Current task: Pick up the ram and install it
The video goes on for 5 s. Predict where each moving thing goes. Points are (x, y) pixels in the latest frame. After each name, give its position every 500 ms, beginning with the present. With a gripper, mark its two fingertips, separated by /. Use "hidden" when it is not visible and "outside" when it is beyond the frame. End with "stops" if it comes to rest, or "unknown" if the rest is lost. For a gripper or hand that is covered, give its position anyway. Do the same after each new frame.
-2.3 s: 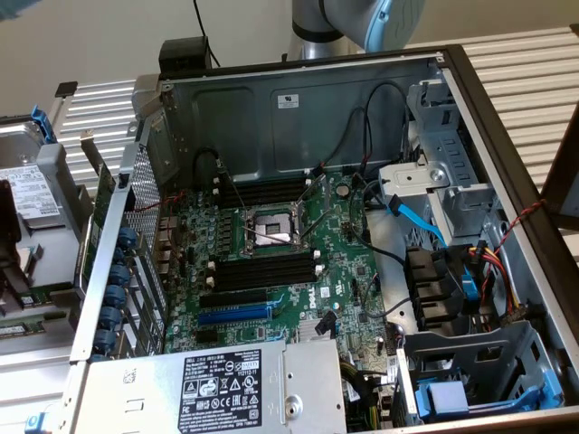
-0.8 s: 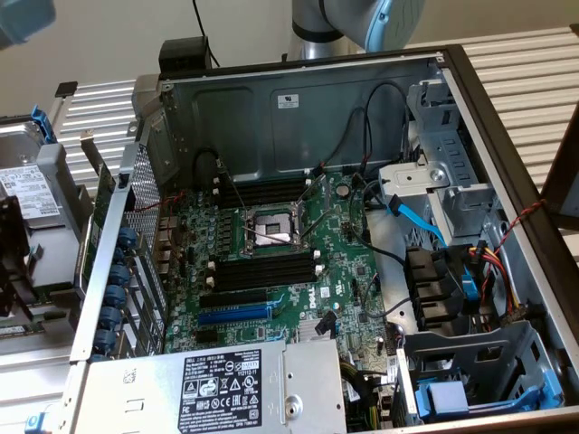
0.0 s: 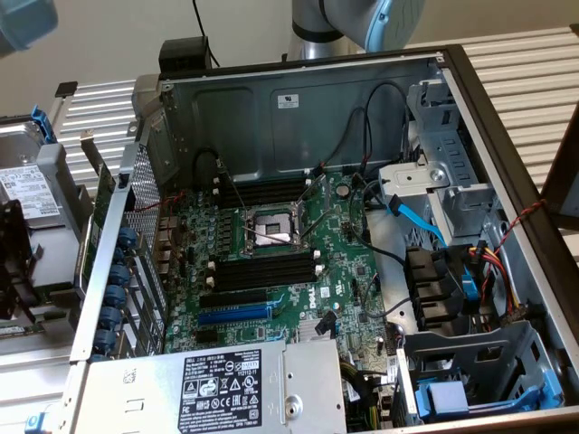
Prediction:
black robot gripper: (32, 325)/(34, 305) (32, 325)/(34, 305) (32, 325)/(34, 306) (32, 325)/(34, 307) (32, 326)/(34, 308) (31, 327)/(33, 311) (30, 329)/(32, 315) (30, 328)/(31, 316) stops

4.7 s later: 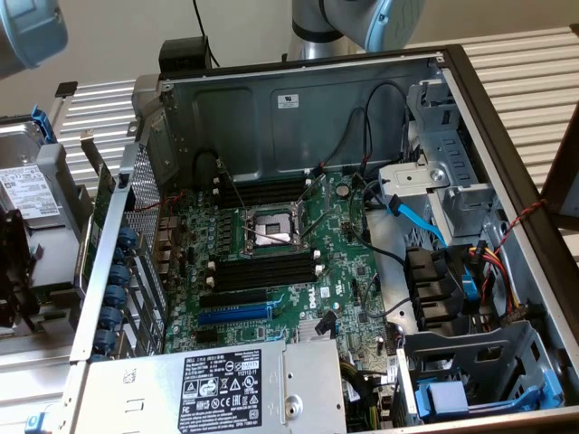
green RAM stick: (11, 327) (11, 327) (11, 327) (11, 327) (11, 327) (11, 327) (11, 327) (6, 316) (1, 304) (0, 292) (0, 278)
black robot gripper: (29, 325)/(30, 319) (29, 325)/(30, 319) (29, 325)/(30, 319) (29, 325)/(30, 319) (29, 325)/(30, 319) (29, 325)/(30, 320) (29, 325)/(30, 320) (22, 312)/(23, 308) (15, 301)/(16, 296) (8, 288)/(9, 284) (5, 274)/(6, 269)

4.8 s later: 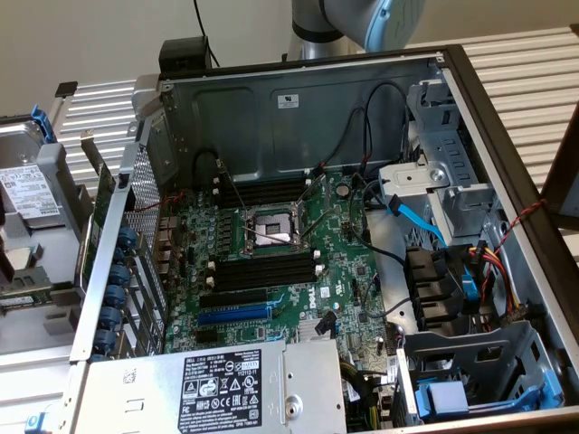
green RAM stick: (0, 283) (0, 269) (0, 256) (0, 244) (0, 232) (0, 219) (0, 201) (0, 186) (2, 178) (15, 174) (31, 172)
black robot gripper: (5, 279)/(6, 275) (5, 266)/(6, 261) (4, 253)/(5, 248) (4, 240)/(5, 236) (3, 228)/(4, 223) (3, 215)/(4, 210) (1, 196)/(2, 191) (3, 180)/(4, 176) (9, 175)/(10, 170) (28, 172)/(29, 167) (48, 169)/(49, 165)

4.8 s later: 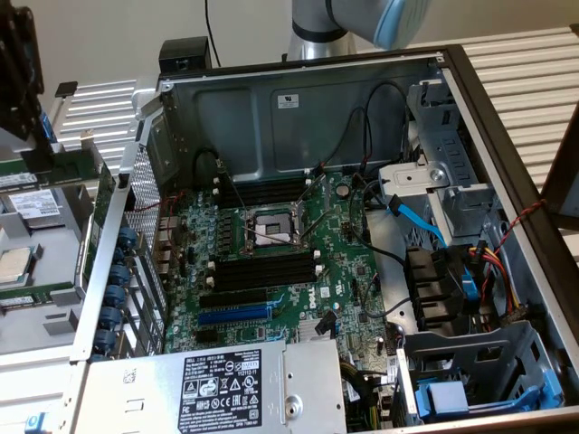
green RAM stick: (24, 173) (42, 170) (58, 169) (73, 167) (87, 166) (102, 165) (116, 164) (130, 162) (144, 160) (159, 158) (177, 156)
black robot gripper: (41, 170)/(42, 165) (58, 168)/(59, 163) (75, 166)/(76, 161) (90, 164)/(91, 160) (105, 162)/(106, 158) (120, 161)/(121, 156) (134, 159)/(135, 155) (148, 158)/(149, 153) (163, 156)/(164, 151) (178, 153)/(179, 149) (196, 151)/(197, 146)

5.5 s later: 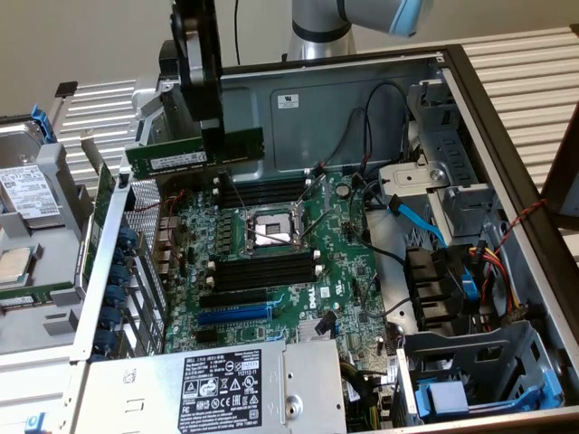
green RAM stick: (195, 154) (215, 151) (229, 149) (233, 147) (238, 145) (242, 143) (243, 140) (243, 137) (245, 141) (246, 145) (248, 145)
black robot gripper: (214, 148)/(215, 144) (235, 146)/(235, 141) (249, 144)/(249, 139) (253, 142)/(253, 137) (257, 140)/(257, 135) (261, 138)/(261, 133) (262, 133)/(262, 129) (262, 131)/(262, 127) (262, 136)/(262, 131) (264, 141)/(264, 136) (265, 141)/(265, 137)

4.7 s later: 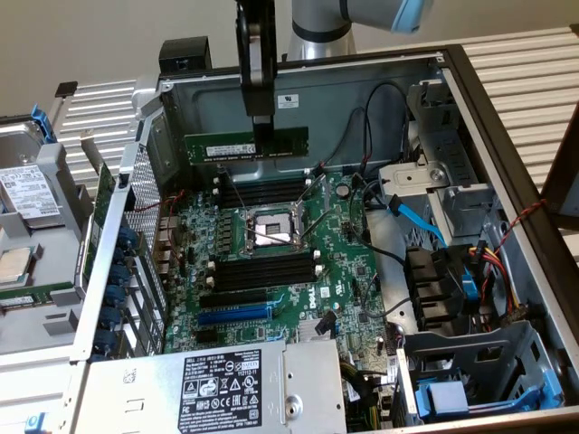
green RAM stick: (247, 146) (249, 144) (252, 144) (253, 152) (255, 159) (256, 167) (257, 175) (258, 183) (259, 190) (260, 194) (260, 199)
black robot gripper: (264, 142)/(264, 137) (266, 141)/(266, 136) (269, 140)/(269, 136) (269, 148)/(269, 143) (270, 156)/(270, 151) (271, 164)/(271, 159) (272, 172)/(272, 167) (273, 180)/(273, 175) (274, 186)/(274, 182) (275, 191)/(275, 186) (276, 195)/(276, 191)

